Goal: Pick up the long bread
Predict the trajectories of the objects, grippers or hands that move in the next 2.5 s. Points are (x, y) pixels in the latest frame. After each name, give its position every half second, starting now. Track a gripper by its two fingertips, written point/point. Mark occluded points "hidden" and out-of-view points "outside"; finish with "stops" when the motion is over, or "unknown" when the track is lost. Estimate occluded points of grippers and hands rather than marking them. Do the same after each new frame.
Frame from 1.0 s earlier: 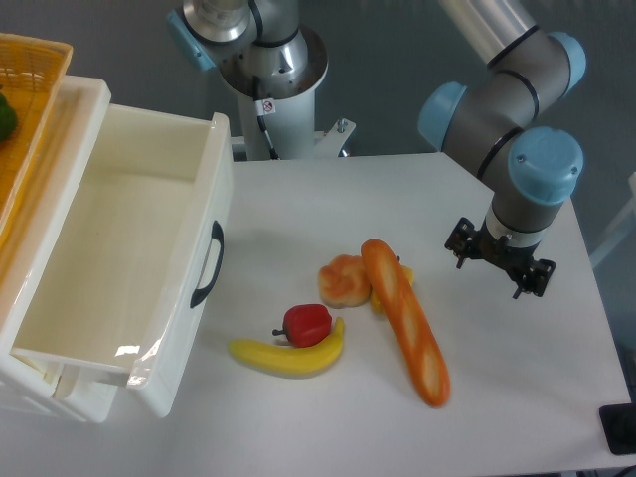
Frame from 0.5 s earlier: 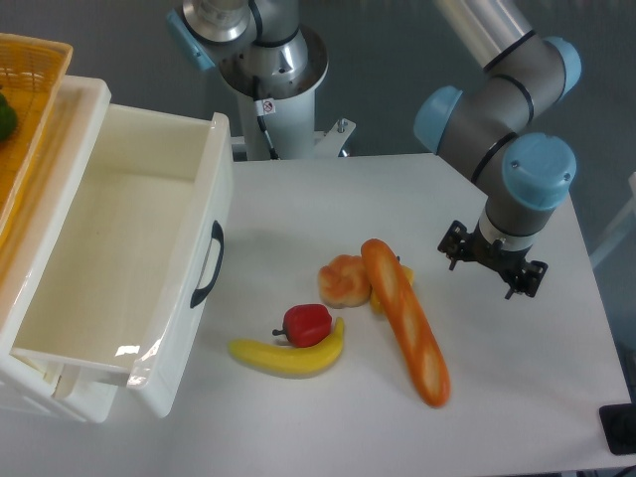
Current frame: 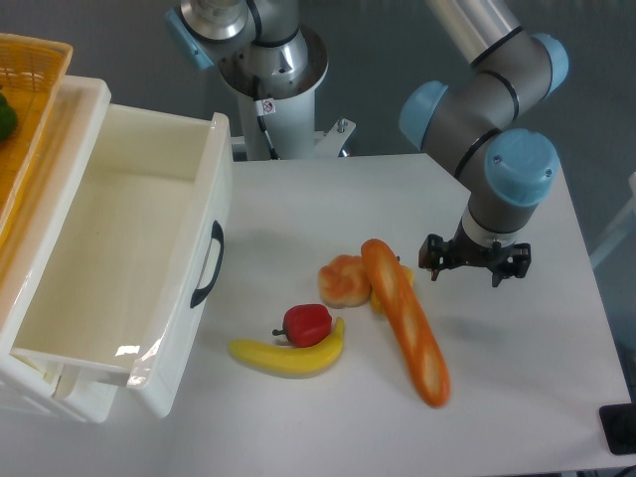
gripper: (493, 279)/(436, 274) (475, 300)/(424, 314) (460, 331)/(413, 353) (451, 335)/(405, 355) (434, 344)/(414, 352) (431, 348)/(431, 348)

